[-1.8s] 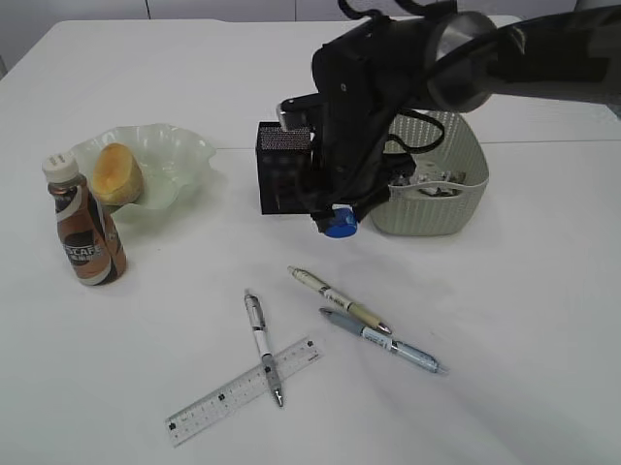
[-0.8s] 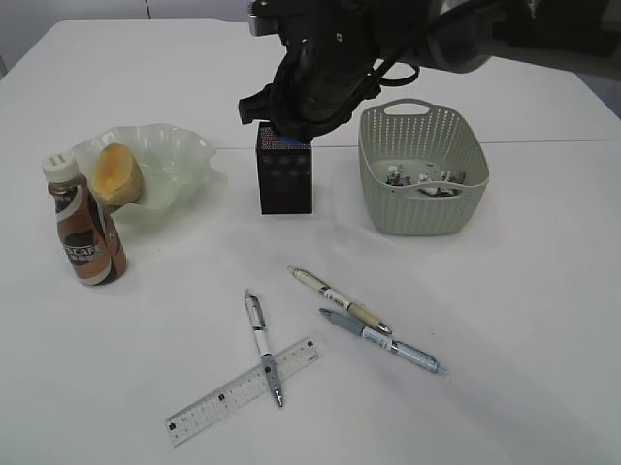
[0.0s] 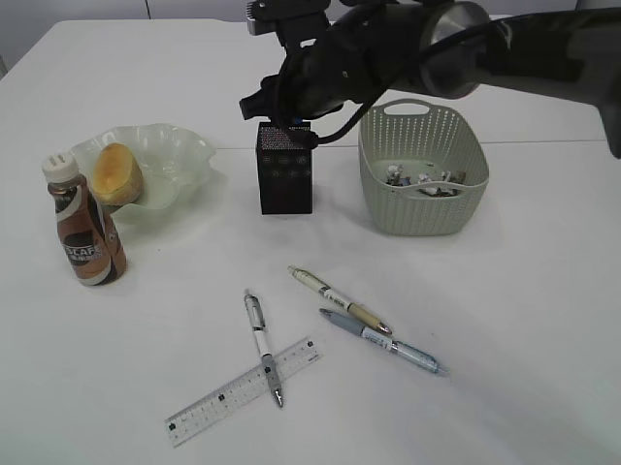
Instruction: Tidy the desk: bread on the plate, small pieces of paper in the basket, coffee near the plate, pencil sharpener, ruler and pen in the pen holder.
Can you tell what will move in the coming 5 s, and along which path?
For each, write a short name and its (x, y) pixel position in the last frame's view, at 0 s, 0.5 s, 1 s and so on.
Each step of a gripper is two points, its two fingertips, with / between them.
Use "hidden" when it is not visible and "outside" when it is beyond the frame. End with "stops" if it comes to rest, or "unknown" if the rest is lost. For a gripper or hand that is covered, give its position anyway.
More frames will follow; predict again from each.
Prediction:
robot's right gripper: (272, 108)/(300, 100) (264, 111)/(291, 103) (267, 106)/(294, 98) (267, 109)/(293, 102) (266, 113)/(293, 107) (264, 121)/(292, 117) (262, 131)/(293, 128) (280, 100)/(314, 98) (323, 110)/(363, 109) (331, 139)/(372, 138) (308, 126)/(349, 122)

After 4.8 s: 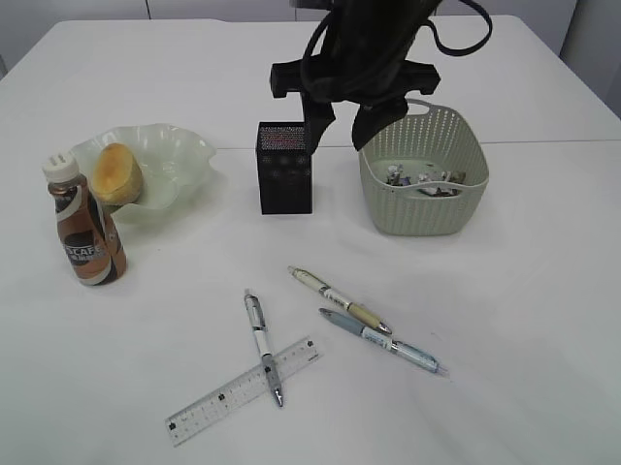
robot's left gripper: outside outside/(13, 134) outside/(35, 151) (119, 192)/(153, 226) (216, 275)/(244, 316) (233, 325)/(261, 368) (240, 352)/(269, 394) (237, 367)/(265, 410) (237, 377)/(263, 420) (240, 379)/(263, 417) (247, 386)/(259, 406)
robot's right gripper: (309, 144)/(350, 141) (331, 97)/(375, 92) (488, 176)/(540, 160) (597, 255)/outside (615, 245)/outside outside outside stops

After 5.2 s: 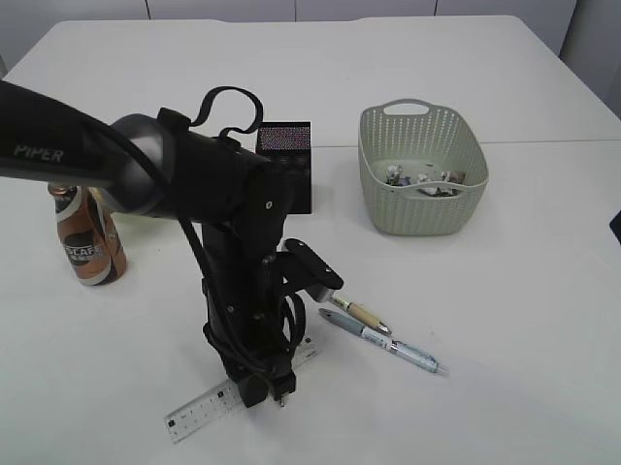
clear plastic ruler: (242, 388) (243, 390) (244, 386) (235, 353) (245, 259) (232, 114) (227, 23) (252, 5) (266, 20) (275, 38) (284, 56)
robot's left gripper: (248, 386)/(259, 405) (248, 393)/(260, 411) (245, 380)/(259, 397) (237, 344)/(254, 360) (242, 263)/(263, 277) (237, 105)/(260, 118) outside outside outside (284, 13)/(302, 17) (290, 61)/(307, 65)
robot's right gripper: outside outside outside outside (619, 242)/outside (612, 248)/outside stops

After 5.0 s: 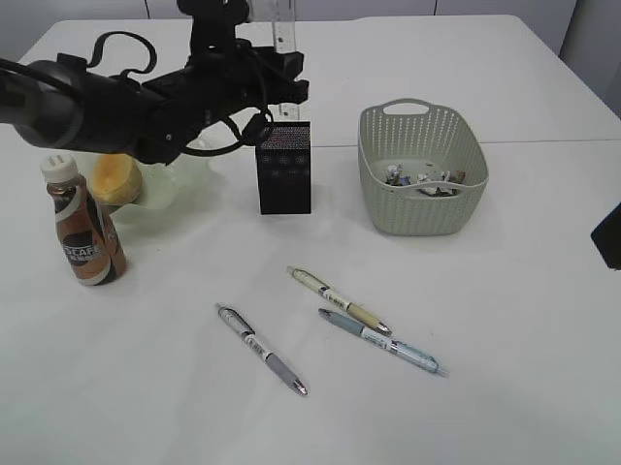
clear plastic ruler: (284, 56) (287, 88) (287, 95) (283, 134) (293, 152) (293, 152) (293, 152) (293, 152) (293, 152) hidden hidden
robot's left gripper: (290, 61)/(307, 65) (292, 93)/(308, 96) (291, 99)/(308, 103) (285, 105)/(309, 110) (282, 100)/(308, 105) (258, 44)/(288, 48) outside outside outside outside outside
robot's right gripper: (611, 248)/outside (611, 248)/outside (611, 248)/outside (611, 248)/outside (611, 248)/outside (604, 251)/outside (557, 201)/(612, 190) (431, 155)/(486, 152) (281, 205)/(330, 192) (234, 271)/(275, 252) (240, 297)/(275, 274)

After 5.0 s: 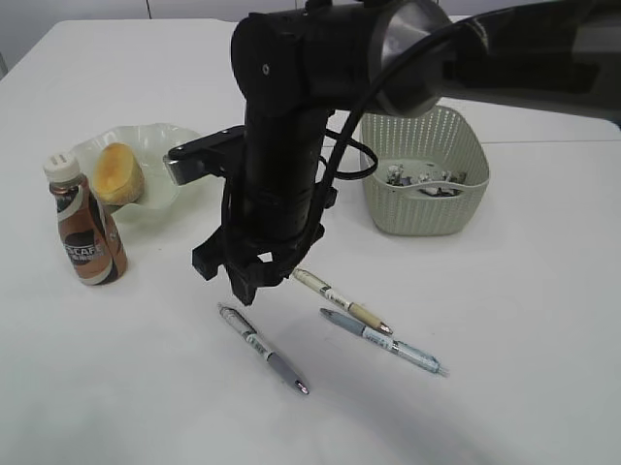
grey and white pen: (262, 349) (262, 349) (262, 349) (262, 349) (262, 349) (262, 349) (262, 349) (262, 349) (262, 348) (264, 341) (283, 321)
robot's right gripper: (242, 295)/(275, 272) (243, 325)/(274, 298) (239, 329)/(270, 304) (230, 338)/(263, 312) (234, 343)/(266, 317) (240, 353)/(270, 326) (243, 350)/(273, 323) (242, 351)/(272, 323) (244, 350)/(256, 340) (247, 335)/(254, 330) (269, 316)/(275, 310)

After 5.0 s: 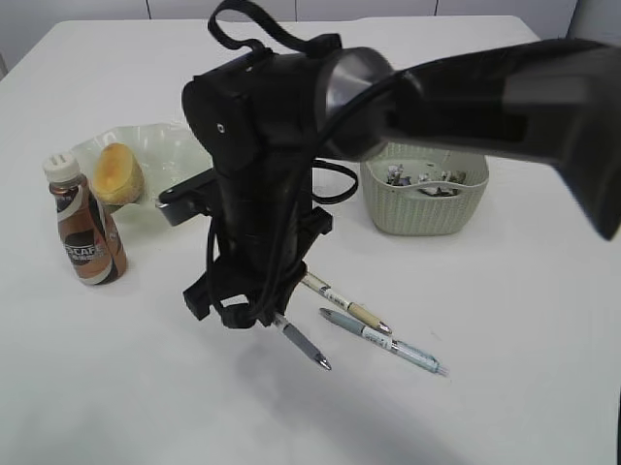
clear plastic ruler: hidden (293, 152) (293, 152) hidden hidden (293, 152) (293, 152) hidden hidden (278, 149) hidden
grey and white pen: (278, 321) (329, 321) (287, 279) (258, 185) (247, 89) (266, 74) (274, 62) (272, 81) (274, 96) (277, 110) (278, 138)
robot's right gripper: (263, 314)/(270, 309) (315, 316)/(322, 310) (275, 275)/(282, 269) (257, 179)/(264, 174) (247, 84)/(254, 80) (265, 71)/(271, 68) (271, 56)/(277, 54) (270, 75)/(276, 73) (276, 99)/(282, 97) (277, 106)/(284, 103) (266, 115)/(297, 105)

